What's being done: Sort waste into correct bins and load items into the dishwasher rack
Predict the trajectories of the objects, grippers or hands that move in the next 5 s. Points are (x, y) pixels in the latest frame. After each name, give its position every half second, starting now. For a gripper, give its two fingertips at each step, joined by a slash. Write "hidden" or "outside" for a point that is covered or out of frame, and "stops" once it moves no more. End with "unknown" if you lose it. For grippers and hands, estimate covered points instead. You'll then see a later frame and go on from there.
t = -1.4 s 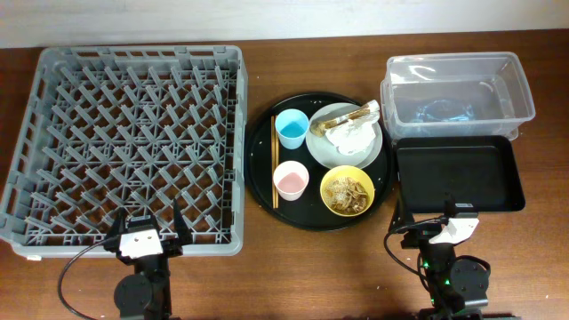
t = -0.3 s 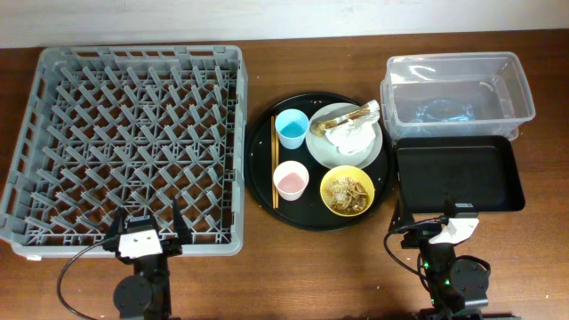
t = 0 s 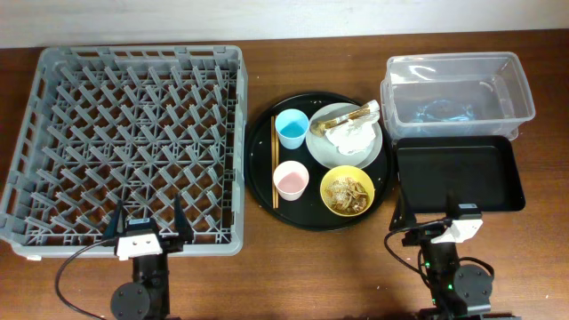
crumpled white napkin: (352, 136) (352, 136) (352, 136) (352, 137) (352, 138) (444, 94) (456, 102) (457, 105) stops
gold wrapper: (346, 118) (346, 118) (346, 118) (346, 118) (345, 119) (345, 121) (345, 121) (341, 128) (375, 118) (419, 104) (428, 101)
robot's left gripper: (122, 202)/(174, 195) (100, 175)/(159, 169) (116, 72)/(169, 71) (131, 85)/(178, 85) stops
robot's right gripper: (401, 189)/(445, 188) (412, 154)/(465, 148) (359, 100)/(398, 97) (319, 132)/(357, 133) (350, 147)/(350, 147) (430, 57)/(437, 59) (346, 77)/(376, 89) (333, 124)/(346, 130) (414, 54)/(414, 54) (403, 66)/(438, 87) (311, 163)/(337, 164)

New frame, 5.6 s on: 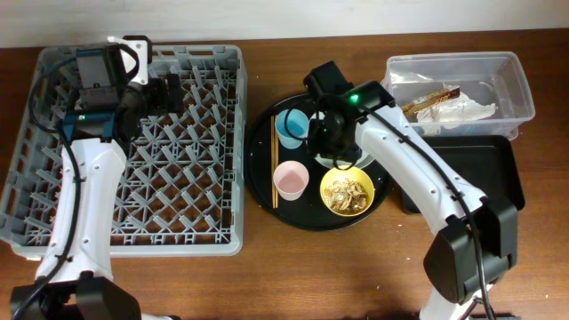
yellow bowl: (347, 191) (347, 191) (348, 193) (352, 196) (376, 158) (426, 148) (447, 133) (445, 137) (410, 159) (369, 184) (352, 195)
food scraps: (346, 196) (346, 196) (347, 197) (350, 202) (378, 166) (433, 160) (447, 171) stops
robot's right gripper: (311, 151)/(334, 154) (325, 174)/(341, 177) (321, 191)/(334, 193) (325, 195)/(325, 195) (377, 138)/(377, 138) (437, 139)/(437, 139) (460, 129)/(460, 129) (460, 130)/(460, 131) (371, 152)/(371, 152) (327, 193)/(338, 193) (305, 148)/(328, 147)

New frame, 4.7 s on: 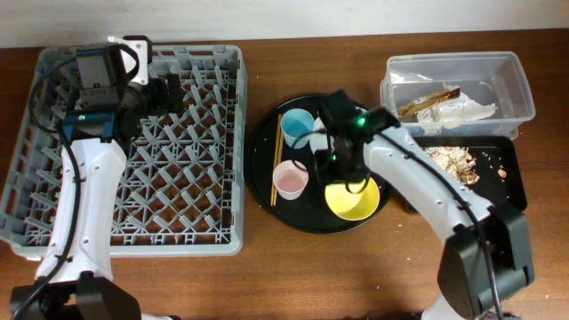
pink cup: (291, 180) (290, 183) (289, 187) (301, 106) (281, 83) (269, 87) (260, 80) (223, 71) (194, 118) (205, 182) (207, 197)
robot's left gripper: (131, 86)/(178, 85) (131, 86)/(178, 85) (152, 86)/(196, 87) (233, 79)/(238, 93) (282, 98)/(279, 97) (271, 93)/(267, 91) (268, 90)/(267, 89) (201, 52)/(207, 45) (183, 131)/(212, 127) (193, 183)/(222, 182) (190, 195)/(219, 194)
robot's right gripper: (322, 181)/(337, 180) (296, 166)/(318, 165) (304, 181)/(304, 181) (341, 85)/(341, 85) (290, 83)/(290, 83) (287, 93)/(287, 93) (282, 87)/(288, 88) (317, 85)/(342, 97) (326, 101)/(357, 113) (328, 103)/(360, 114) (330, 103)/(362, 114)

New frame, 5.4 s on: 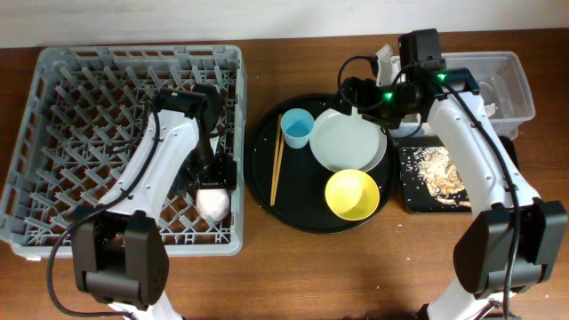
blue cup: (297, 128) (297, 128) (298, 129) (299, 114) (294, 73) (262, 77) (261, 73) (251, 75) (230, 90) (209, 106) (210, 130)
robot's left gripper: (189, 197)/(228, 195) (178, 114)/(221, 107) (181, 112)/(222, 105) (189, 108)/(229, 100) (249, 84)/(261, 83) (256, 83)/(261, 84) (260, 84)/(263, 84) (251, 77)/(257, 79) (251, 72)/(255, 76) (197, 99)/(221, 98) (193, 128)/(221, 130)
robot's right gripper: (330, 104)/(362, 115) (298, 123)/(316, 124) (313, 124)/(317, 124) (311, 127)/(312, 127) (300, 76)/(300, 76) (274, 76)/(274, 76) (270, 72)/(273, 73) (267, 78)/(267, 78) (256, 83)/(267, 84) (297, 102)/(328, 113) (307, 108)/(341, 118)

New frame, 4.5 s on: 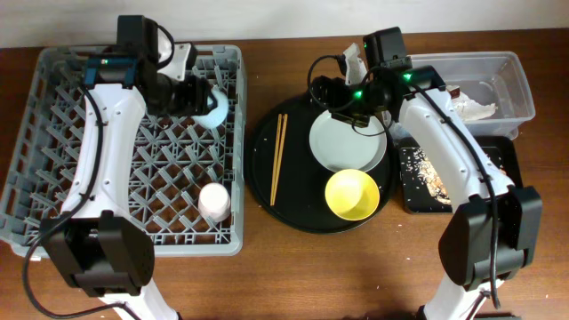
yellow bowl: (352, 195) (352, 195) (352, 195) (352, 195) (352, 195) (352, 195) (352, 195) (350, 194) (332, 165) (250, 80) (192, 54)
blue cup: (208, 107) (210, 132) (211, 147) (212, 149) (212, 149) (212, 149) (212, 149) (212, 149) (212, 149) (212, 149) hidden
robot's left gripper: (191, 105)/(216, 103) (194, 130)/(221, 132) (191, 140)/(227, 142) (212, 84)/(247, 85) (205, 51)/(242, 52) (192, 51)/(234, 51) (254, 87)/(290, 92) (314, 166)/(342, 180) (323, 186)/(323, 186) (216, 77)/(216, 77) (185, 64)/(185, 64)
robot's right gripper: (299, 103)/(331, 114) (307, 108)/(341, 118) (308, 108)/(343, 117) (329, 116)/(360, 121) (321, 106)/(351, 103) (317, 122)/(337, 121) (380, 76)/(408, 82) (410, 96)/(441, 107) (399, 107)/(440, 120) (394, 108)/(437, 122) (394, 108)/(437, 122)

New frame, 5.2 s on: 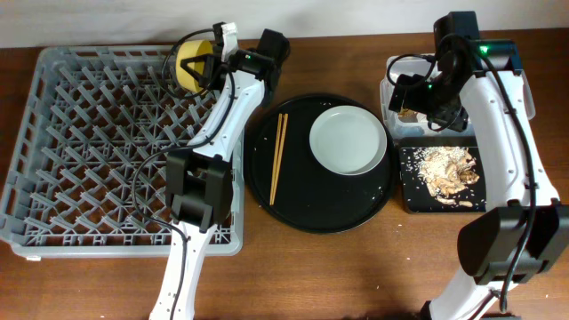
yellow bowl: (194, 66) (208, 82) (217, 92) stops
grey plate: (348, 140) (348, 140) (348, 140) (348, 140) (349, 141) (335, 121) (311, 85) hidden hidden (172, 81) (172, 81)
robot's left gripper: (184, 65)/(184, 65) (198, 76)/(209, 80) (258, 81)/(286, 90) (315, 123)/(335, 126) (316, 130)/(326, 133) (320, 129)/(320, 129) (211, 35)/(211, 35) (116, 41)/(116, 41) (142, 59)/(142, 59) (166, 65)/(196, 68) (285, 113)/(306, 120)

